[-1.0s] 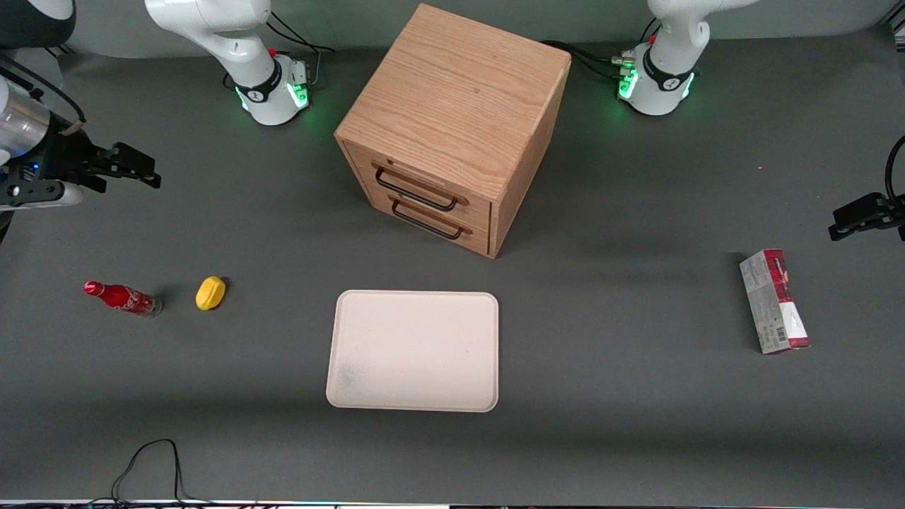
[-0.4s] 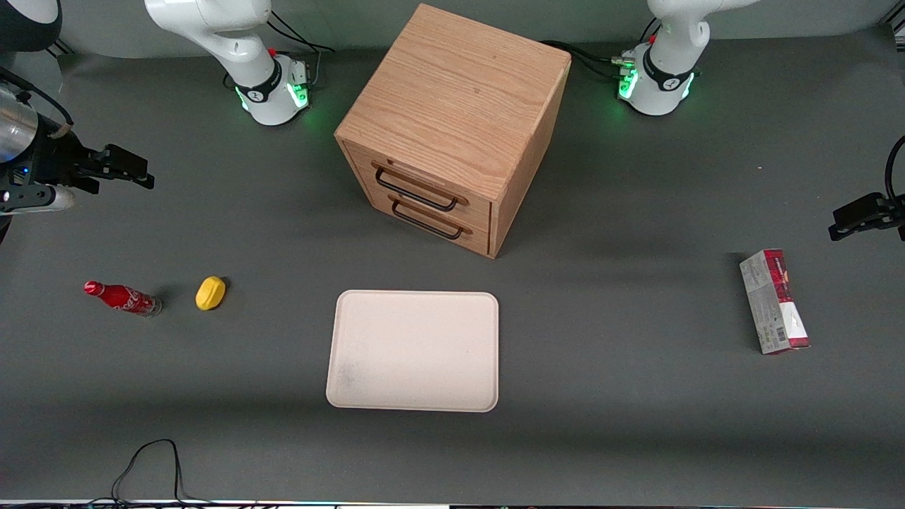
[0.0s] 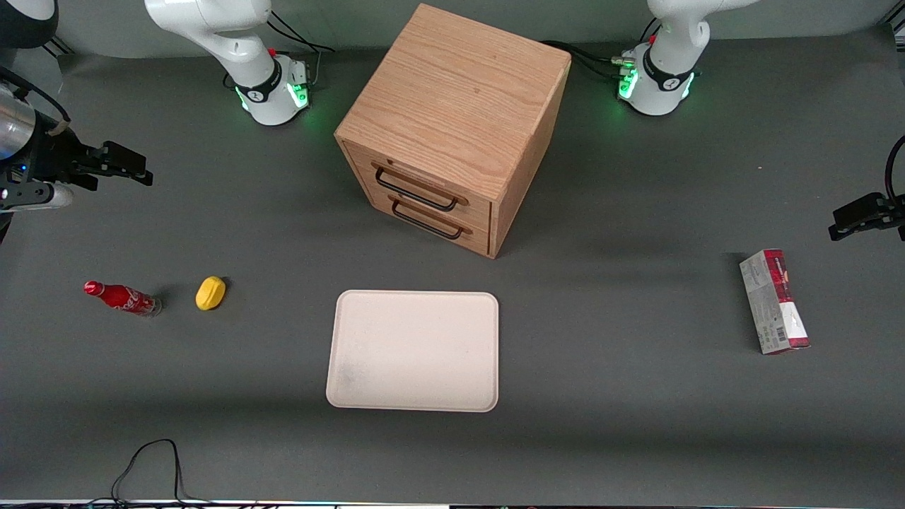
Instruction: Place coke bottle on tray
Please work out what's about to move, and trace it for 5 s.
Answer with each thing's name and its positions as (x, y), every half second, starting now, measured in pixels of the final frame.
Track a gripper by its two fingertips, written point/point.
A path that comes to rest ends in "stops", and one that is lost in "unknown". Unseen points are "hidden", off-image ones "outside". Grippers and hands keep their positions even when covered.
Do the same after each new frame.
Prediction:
red coke bottle: (126, 298) (126, 298) (126, 298) (126, 298) (126, 298) (126, 298) (126, 298) (126, 298) (126, 298) (126, 298) (86, 262)
gripper: (93, 179)/(145, 176) outside/(50, 168) outside/(0, 168) outside outside outside/(43, 246) (49, 286)/(95, 281) (69, 281)/(112, 278) (71, 280)/(111, 277) (87, 280)/(101, 279) (43, 250)/(59, 248)

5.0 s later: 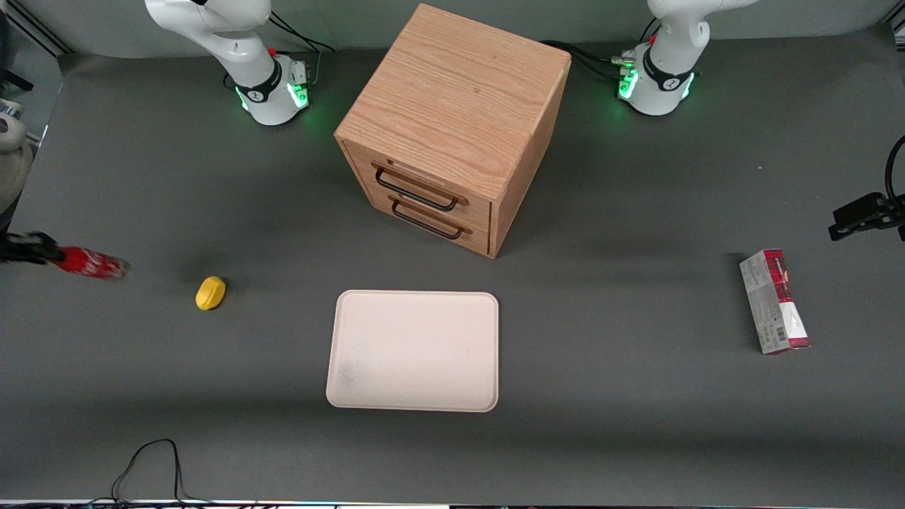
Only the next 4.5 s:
red coke bottle: (86, 262) (27, 221) (120, 249) (274, 324) (332, 359) stops
gripper: (43, 250)/(59, 248) outside (76, 240)/(95, 240) (242, 311)/(257, 315) (304, 343)/(318, 347) (311, 348)/(324, 352) (312, 349)/(326, 354) (301, 349)/(340, 363) (289, 343)/(330, 358) (166, 282)/(215, 288)

